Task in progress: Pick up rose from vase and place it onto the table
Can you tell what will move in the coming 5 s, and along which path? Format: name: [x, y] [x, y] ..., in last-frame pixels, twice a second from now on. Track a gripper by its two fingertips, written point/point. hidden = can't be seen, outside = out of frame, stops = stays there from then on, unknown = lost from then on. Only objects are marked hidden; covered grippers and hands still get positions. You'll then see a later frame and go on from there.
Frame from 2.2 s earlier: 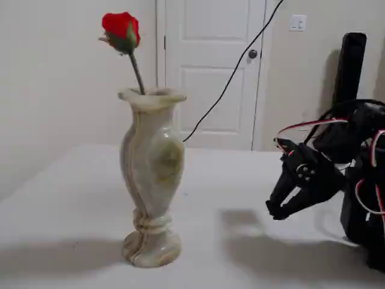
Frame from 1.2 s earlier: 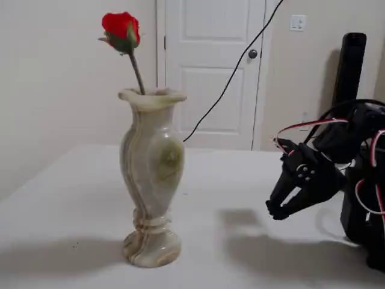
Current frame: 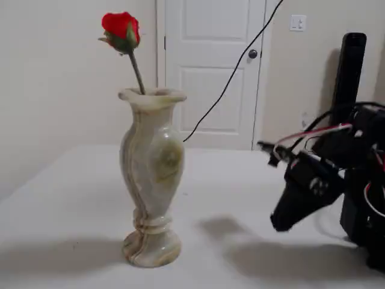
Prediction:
red rose with green stem: [140, 96] [140, 96] [140, 96] [140, 96] [146, 97] [180, 47] [220, 26] [241, 78] [229, 122] [215, 139] [211, 163]
gripper: [276, 227]/[276, 227] [250, 126]/[248, 125] [186, 19]/[177, 5] [138, 62]/[125, 52] [124, 66]/[121, 65] [137, 6]/[137, 6] outside [230, 32]/[230, 32] [217, 107]/[217, 107] [203, 129]/[203, 129] [192, 157]/[192, 157]

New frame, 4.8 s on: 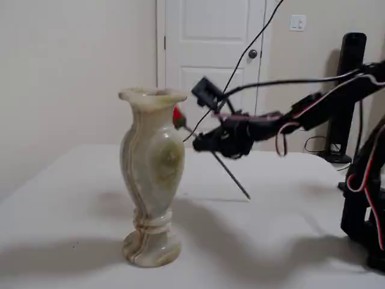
red rose with green stem: [210, 151] [209, 178] [195, 190] [191, 197] stops
gripper: [195, 143]/[195, 143] [189, 173]/[189, 173] [177, 182]/[177, 182] [171, 189]/[171, 189] [169, 184]/[160, 196] [173, 142]/[158, 155] [203, 96]/[196, 94] [246, 129]/[246, 129] [263, 224]/[263, 224] [264, 228]/[264, 228] [264, 228]/[264, 228]

